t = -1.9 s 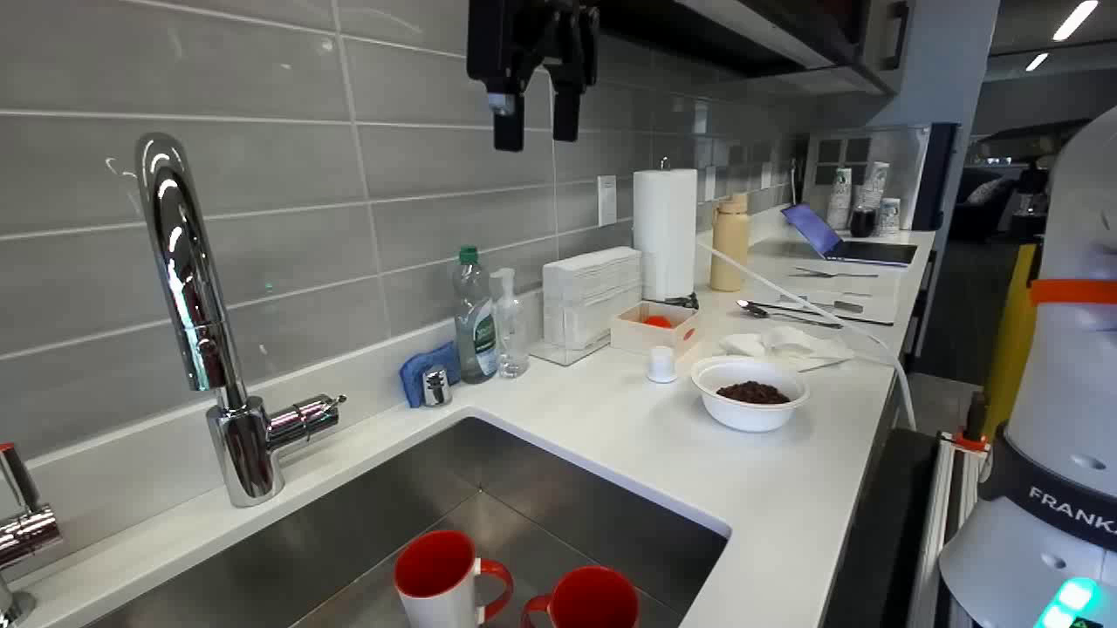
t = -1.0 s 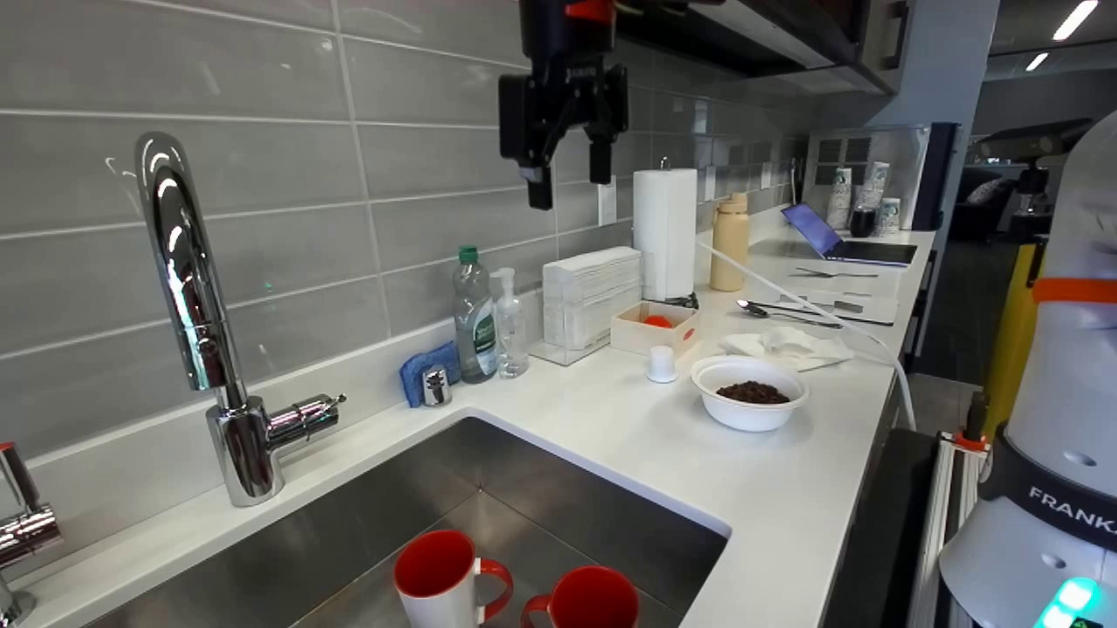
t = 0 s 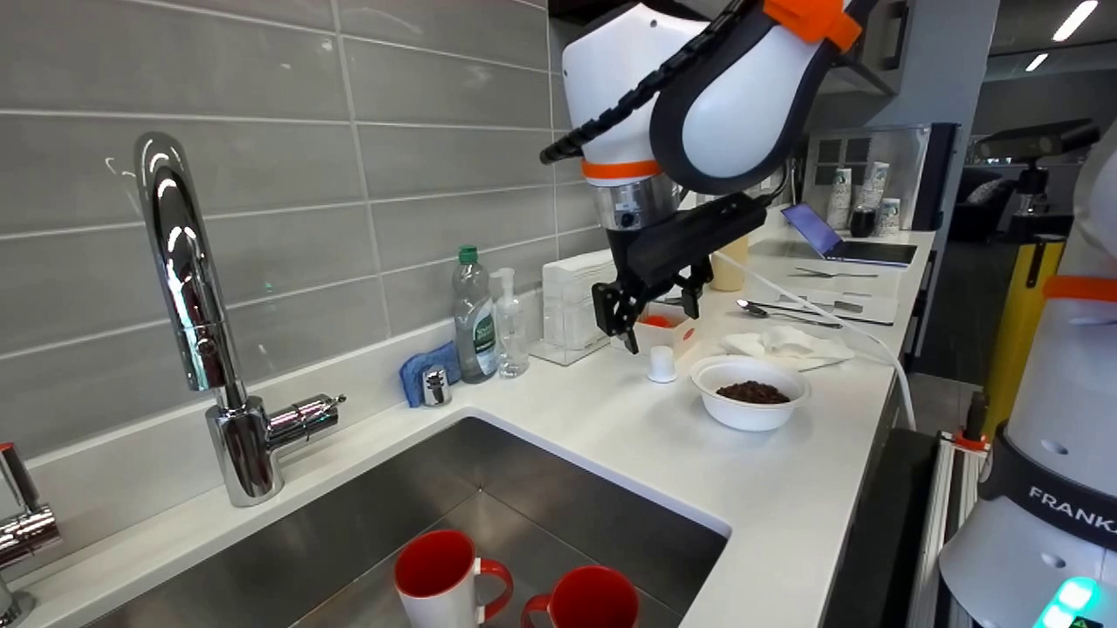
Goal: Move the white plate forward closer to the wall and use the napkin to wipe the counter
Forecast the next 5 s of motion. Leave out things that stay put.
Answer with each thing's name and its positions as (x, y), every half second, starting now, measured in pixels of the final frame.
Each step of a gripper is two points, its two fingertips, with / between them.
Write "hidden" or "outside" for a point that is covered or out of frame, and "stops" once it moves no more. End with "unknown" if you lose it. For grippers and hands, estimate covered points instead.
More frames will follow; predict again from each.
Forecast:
white bowl with coffee beans: (751, 394) (751, 394) (751, 394) (751, 394) (747, 394) (719, 386) (675, 371) (618, 356) (562, 361) (541, 376) (536, 380)
gripper: (688, 315)/(634, 347) (683, 349)/(632, 377) (704, 368)/(654, 397) (709, 373)/(658, 400) (700, 393)/(670, 408) (674, 399)/(674, 399) (635, 383)/(635, 383) (584, 354)/(584, 354) (538, 344)/(521, 350) (550, 330)/(501, 349) (557, 325)/(506, 348)

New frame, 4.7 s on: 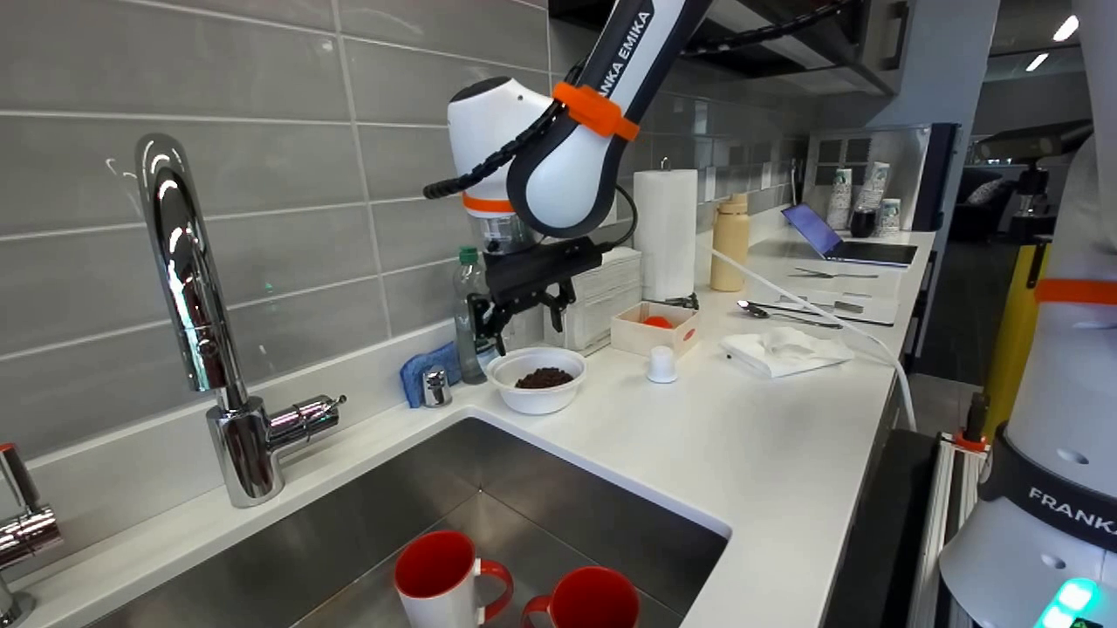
crumpled white napkin: (785, 351) (785, 351) (785, 351) (785, 351) (785, 351) (785, 351) (785, 351) (782, 352) (771, 354) (760, 372) (712, 403)
gripper: (555, 327)/(503, 350) (559, 312)/(507, 334) (678, 321)/(626, 340) (765, 285)/(710, 294) (798, 300)/(741, 305) (826, 335)/(769, 337) (819, 340)/(766, 339) (807, 354)/(760, 351) (789, 355)/(774, 354) (766, 378)/(766, 378) (727, 406)/(727, 406)

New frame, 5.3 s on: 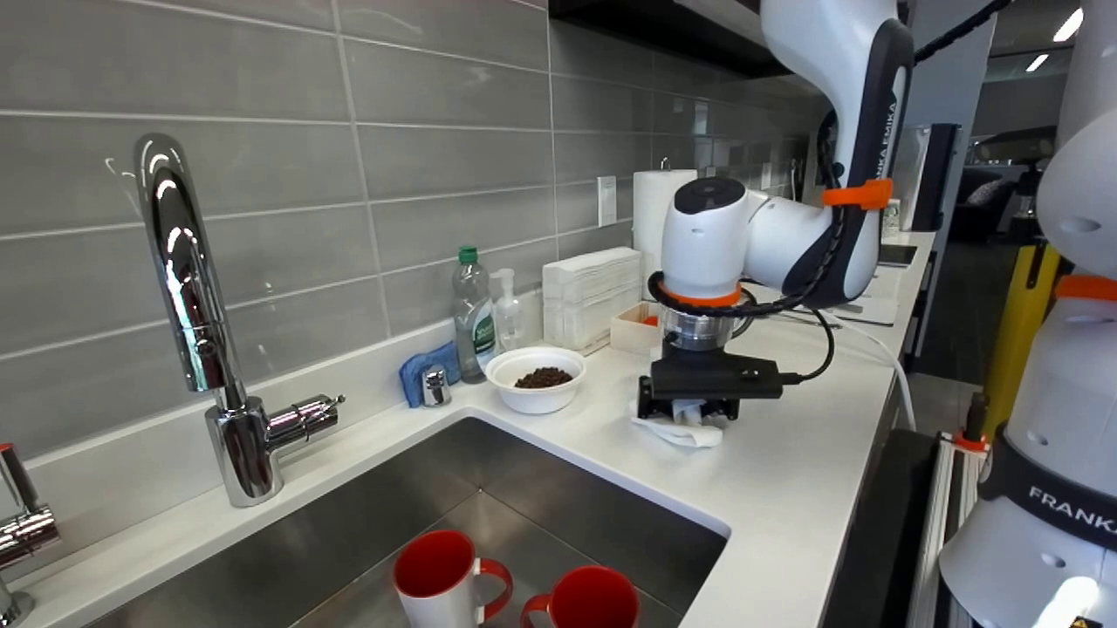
crumpled white napkin: (679, 424) (643, 436) (650, 432) (651, 438) (670, 419) (689, 400) (671, 386) (659, 396) (678, 416) (715, 395) (706, 399)
gripper: (684, 428)/(684, 428) (641, 435)/(641, 435) (660, 431)/(660, 431) (644, 444)/(644, 444) (644, 424)/(644, 424) (694, 406)/(694, 406) (678, 375)/(678, 375) (660, 412)/(660, 412) (680, 432)/(680, 432) (732, 381)/(732, 381) (713, 402)/(713, 402)

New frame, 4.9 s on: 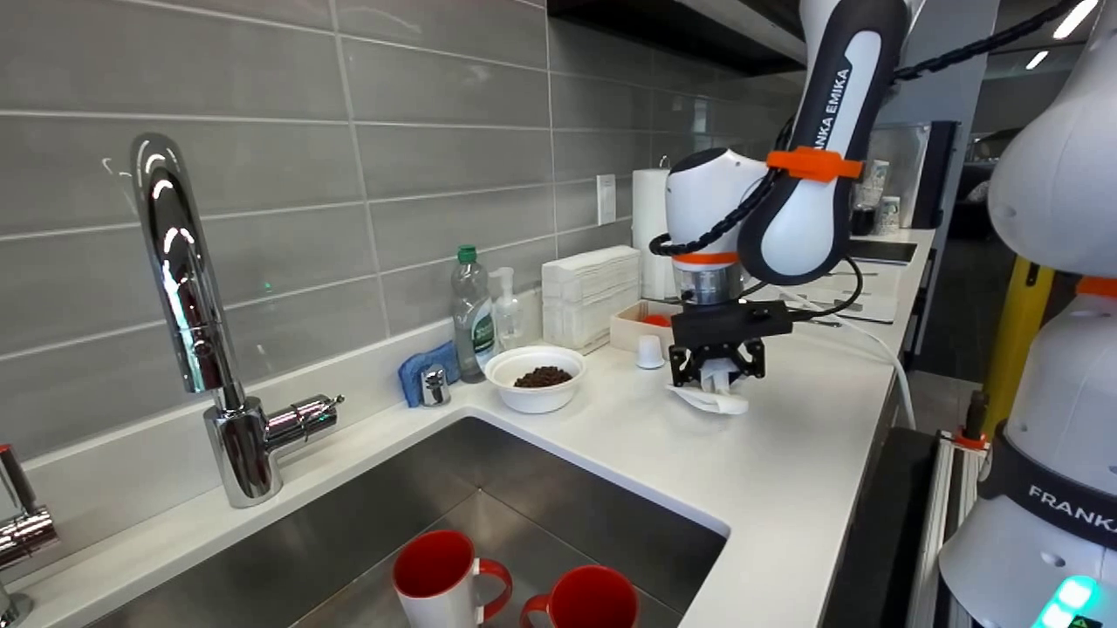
crumpled white napkin: (712, 392) (673, 441) (742, 429) (738, 419) (738, 412) (759, 426) (789, 429) (821, 404) (789, 391) (763, 386) (768, 356)
gripper: (720, 395)/(720, 395) (677, 448)/(677, 448) (748, 435)/(748, 435) (775, 396)/(775, 396) (734, 417)/(734, 417) (721, 453)/(721, 453) (805, 430)/(805, 430) (839, 406)/(839, 406) (802, 393)/(802, 393) (775, 394)/(775, 394) (761, 351)/(761, 351)

